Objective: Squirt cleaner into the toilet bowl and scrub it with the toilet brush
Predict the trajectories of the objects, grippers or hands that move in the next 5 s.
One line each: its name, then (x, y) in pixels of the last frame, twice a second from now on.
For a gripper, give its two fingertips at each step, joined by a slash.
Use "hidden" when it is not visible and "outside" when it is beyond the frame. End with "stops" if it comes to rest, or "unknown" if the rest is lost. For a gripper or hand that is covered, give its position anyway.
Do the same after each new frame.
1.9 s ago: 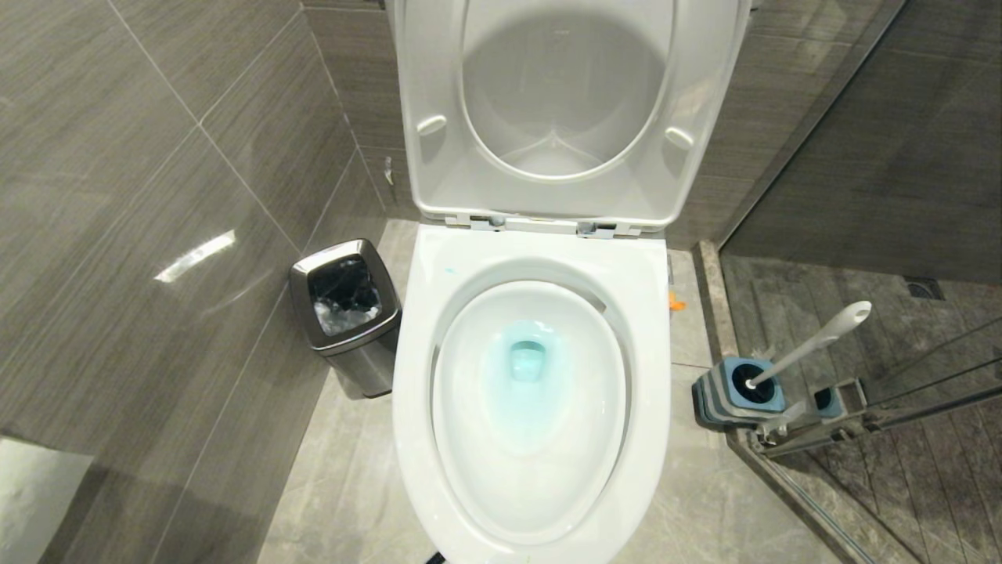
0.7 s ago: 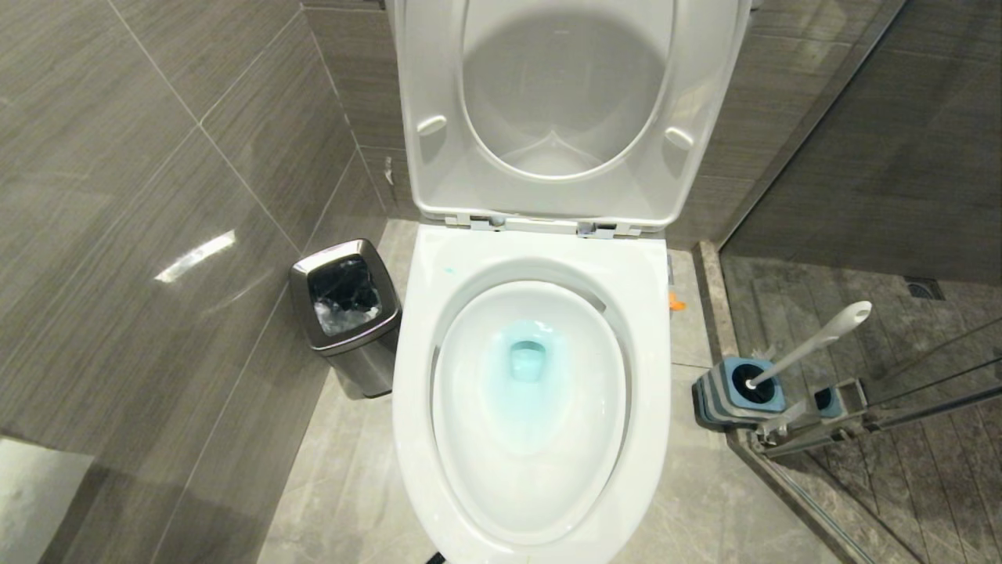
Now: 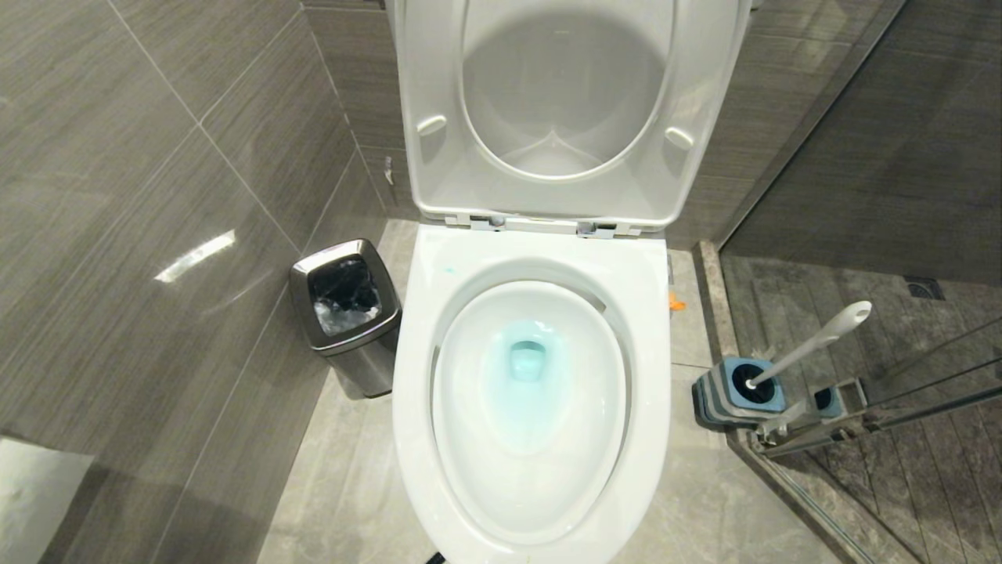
white tissue: hidden hidden (11, 204) (162, 146) (229, 59) (261, 14) hidden hidden (170, 3) hidden hidden
robot's left gripper: outside outside outside (204, 135)/(206, 134) (226, 28)/(228, 27) outside outside outside outside outside outside

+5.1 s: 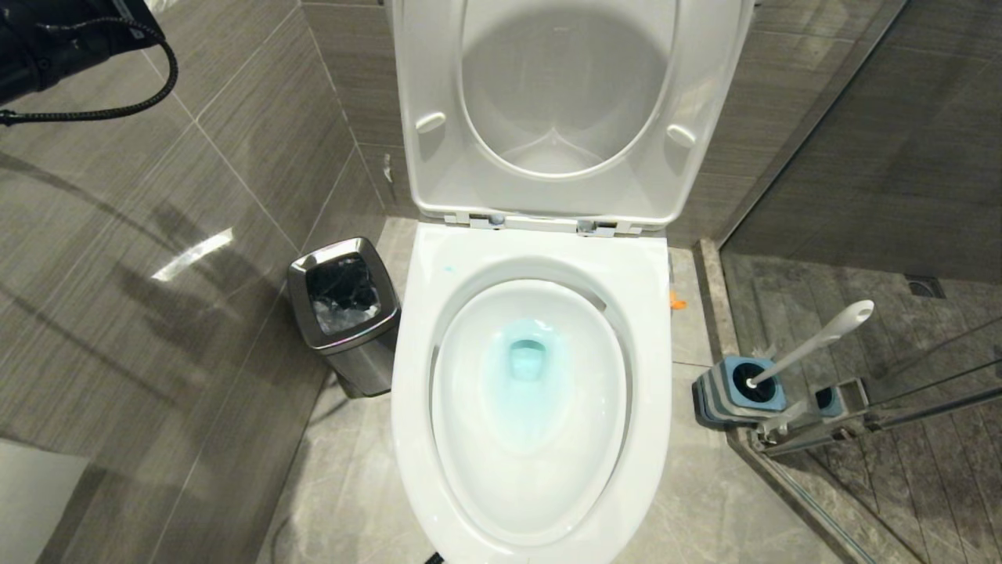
white tissue: hidden (158, 2) hidden hidden hidden hidden (324, 3) hidden hidden hidden (328, 3)
robot's left gripper: outside outside outside (186, 6)/(188, 6) outside outside outside outside outside outside outside

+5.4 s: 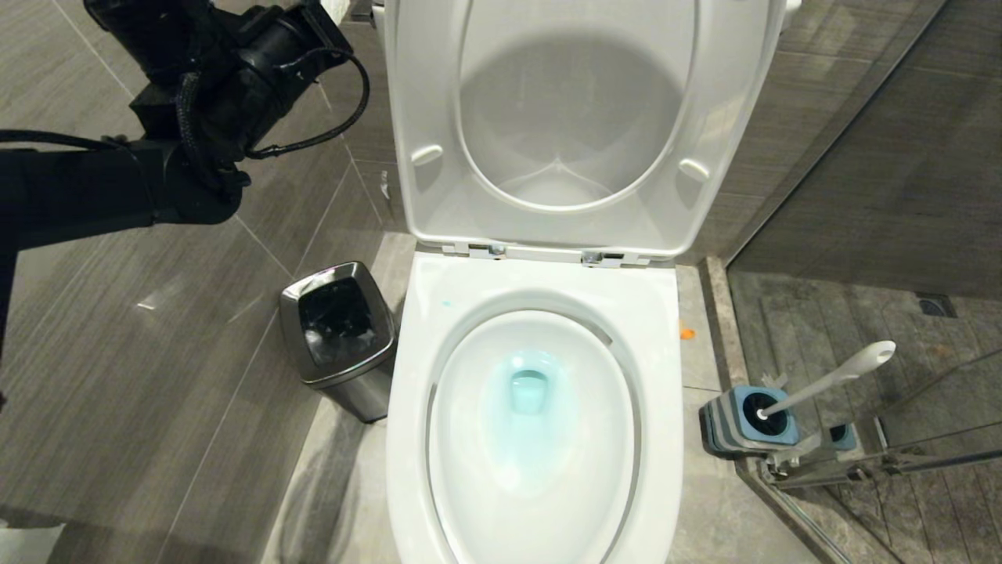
white tissue: (333, 8) (346, 20) (359, 31) (364, 57) (327, 44) (262, 58) (213, 59) (194, 58) (192, 59) (190, 59) (194, 66)
robot's left gripper: outside (362, 0)/outside (371, 22)/(373, 21) (369, 44)/(371, 43) (336, 34)/(338, 33) (283, 49)/(285, 49) (229, 63)/(231, 64) (219, 55)/(221, 56) (217, 57)/(219, 57) (214, 58)/(216, 59) (214, 65)/(216, 65)

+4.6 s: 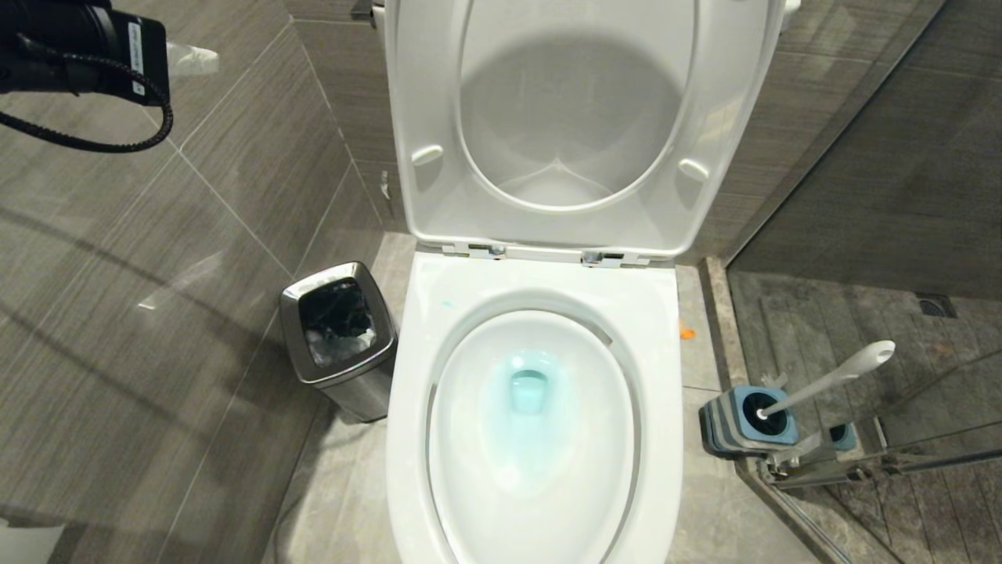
white tissue: (189, 60) (195, 68) (200, 77) (205, 83) (205, 81) (205, 80) (205, 74) (209, 77) (263, 71) (329, 62) (354, 80)
robot's left gripper: (212, 59)/(214, 60) (216, 67)/(218, 68) (223, 77)/(225, 77) (229, 82)/(231, 83) (227, 81)/(229, 81) (226, 78)/(228, 79) (227, 73)/(229, 73) (229, 75)/(231, 75) (236, 96)/(239, 97) (335, 59)/(337, 59) (367, 73)/(368, 73)

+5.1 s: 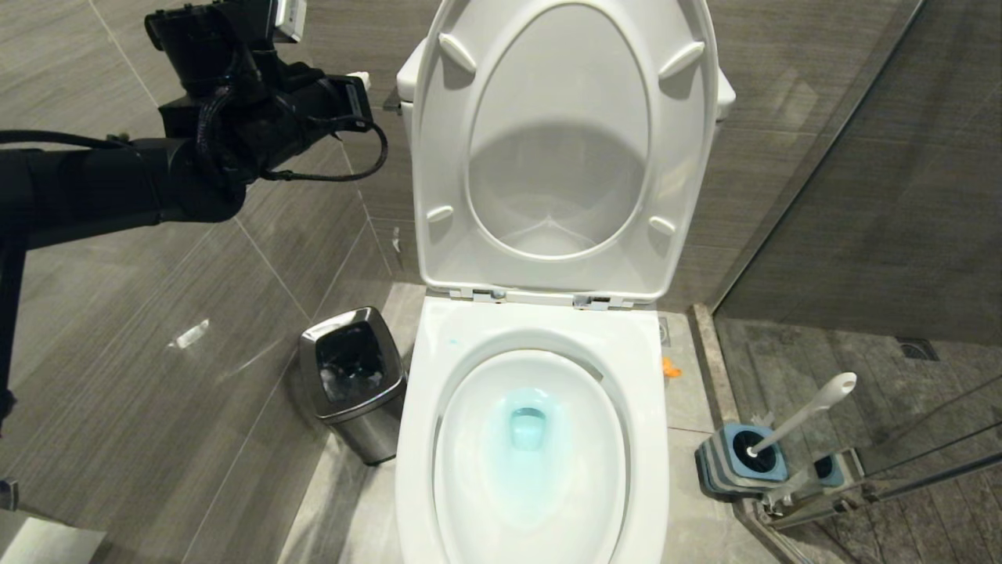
white tissue: (357, 83) (329, 62) (316, 69) (313, 64) (315, 62) (317, 60) (308, 47) (269, 3) hidden hidden (343, 5)
robot's left gripper: (364, 75)/(366, 75) (340, 48)/(341, 48) (324, 62)/(326, 62) (317, 59)/(319, 59) (319, 58)/(320, 59) (324, 54)/(326, 55) (324, 51)/(326, 51) outside outside outside outside

